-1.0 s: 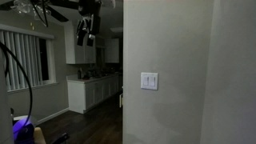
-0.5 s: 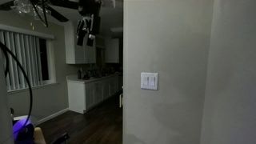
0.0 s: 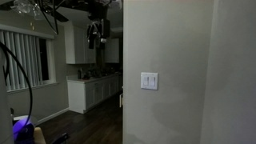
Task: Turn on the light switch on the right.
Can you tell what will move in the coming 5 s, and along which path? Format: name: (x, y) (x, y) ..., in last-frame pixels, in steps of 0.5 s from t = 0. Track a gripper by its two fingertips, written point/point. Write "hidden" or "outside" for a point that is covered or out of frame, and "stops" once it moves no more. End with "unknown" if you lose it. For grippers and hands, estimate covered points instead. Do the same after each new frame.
gripper: (101, 49)/(92, 49) (124, 56)/(113, 56) (134, 61)/(123, 60) (139, 67)/(128, 65) (145, 71)/(132, 69) (143, 75)/(130, 73) (143, 76)/(131, 74) (147, 81)/(137, 79) (147, 78)/(142, 77) (149, 81)/(149, 81) (152, 82)/(152, 82)

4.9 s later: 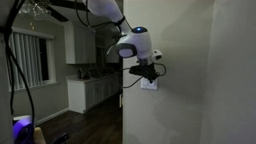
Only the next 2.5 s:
gripper: (151, 83)/(151, 83) (153, 81)/(153, 81) (153, 81)/(153, 81) (153, 81)/(153, 81) (149, 91)/(149, 91) (144, 94)/(144, 93)

